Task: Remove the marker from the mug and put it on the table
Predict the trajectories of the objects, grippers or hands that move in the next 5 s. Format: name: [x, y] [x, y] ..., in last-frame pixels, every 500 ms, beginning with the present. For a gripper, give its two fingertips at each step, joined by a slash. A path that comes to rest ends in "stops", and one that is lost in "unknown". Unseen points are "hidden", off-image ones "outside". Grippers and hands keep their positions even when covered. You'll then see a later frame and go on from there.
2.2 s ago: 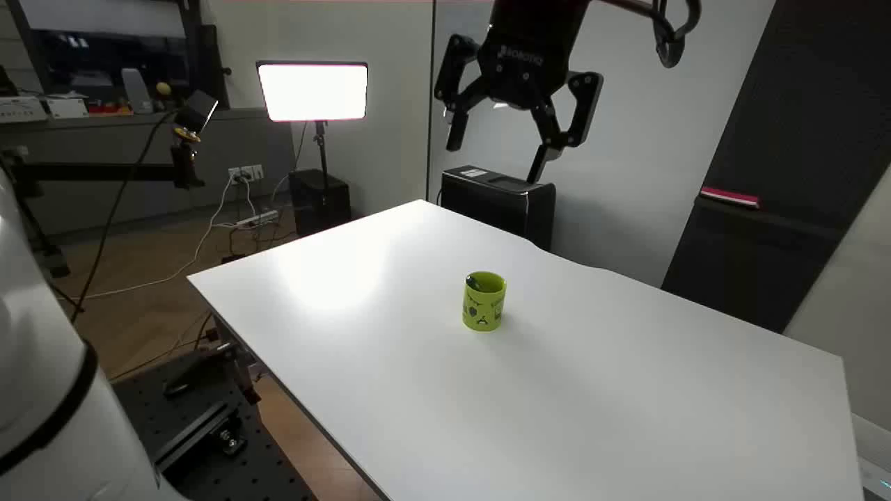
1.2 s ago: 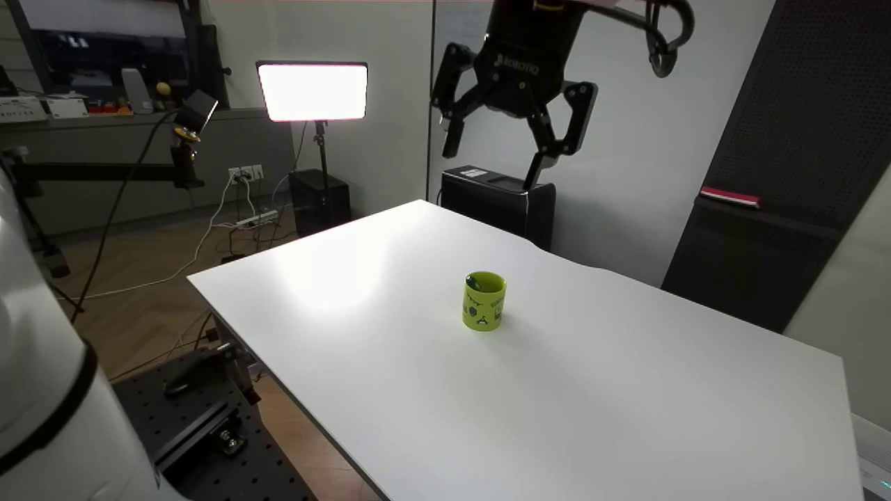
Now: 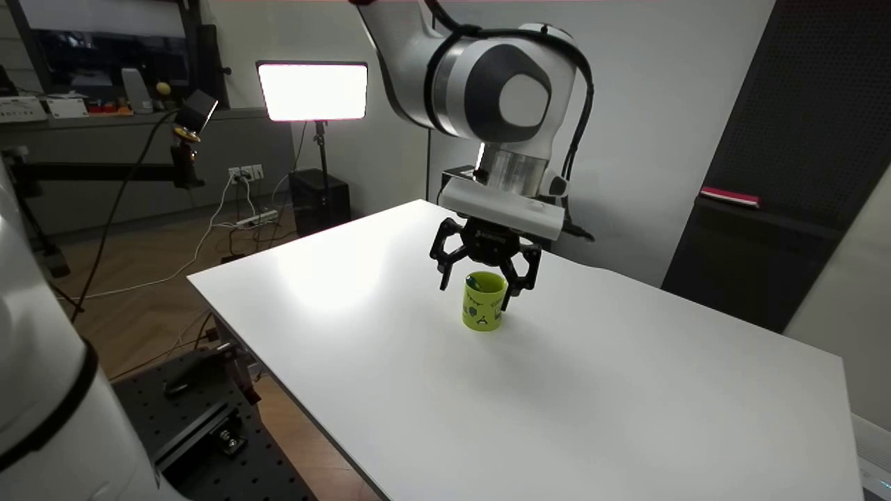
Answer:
dark-capped marker: [480, 299] [480, 299] [480, 299] [480, 299] [480, 299] [480, 299] [482, 300] [483, 300] [488, 300] [500, 297] [512, 294]
green mug with cartoon face: [483, 301] [483, 301] [483, 301] [483, 301] [483, 301] [483, 301] [485, 301] [486, 302] [490, 303] [499, 305] [508, 308]
gripper: [502, 307]/[447, 289] [497, 298]/[449, 290] [504, 289]/[459, 287] [505, 283]/[462, 282] [505, 281]/[462, 281] [502, 283]/[459, 282] [501, 281]/[459, 281] [506, 277]/[464, 277] [500, 282]/[474, 282] [498, 289]/[487, 288] [505, 288]/[494, 287]

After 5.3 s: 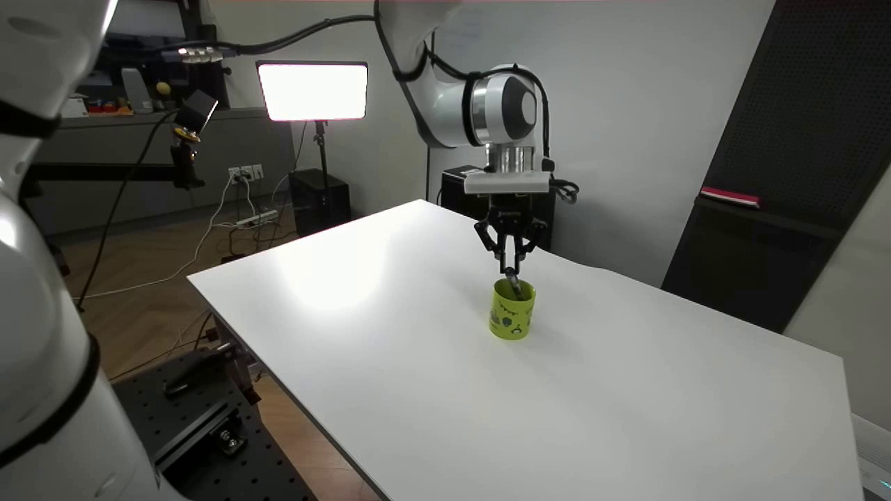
dark-capped marker: [518, 292] [526, 264] [503, 258] [472, 258] [441, 258] [432, 282] [420, 308] [415, 323] [422, 326] [428, 328] [434, 330]
gripper: [516, 273]/[504, 273] [529, 243]/[517, 241] [526, 207]/[514, 204] [485, 215]/[474, 210] [445, 241]/[434, 238] [431, 269]/[420, 267] [421, 306]/[410, 304] [403, 334]/[392, 330] [416, 344]/[403, 339] [423, 347]/[411, 343] [437, 332]/[425, 330]

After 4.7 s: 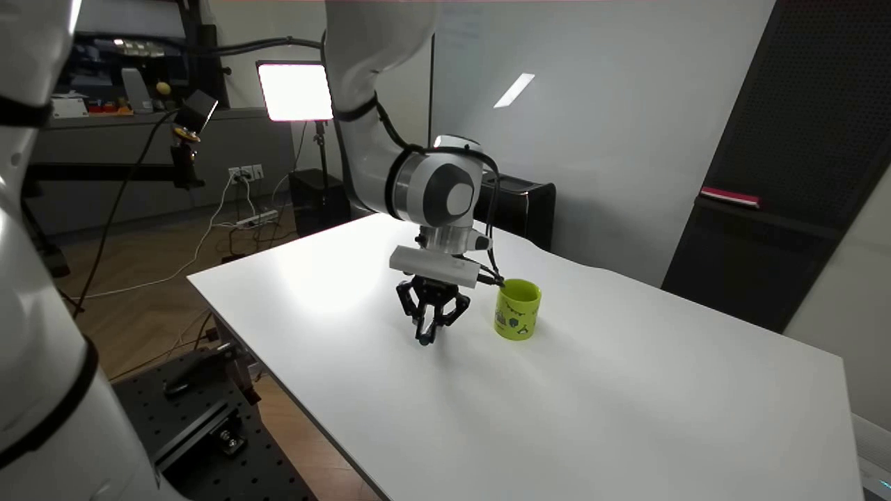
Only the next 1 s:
gripper: [432, 339]/[420, 336] [439, 333]/[424, 329] [450, 333]/[413, 324]

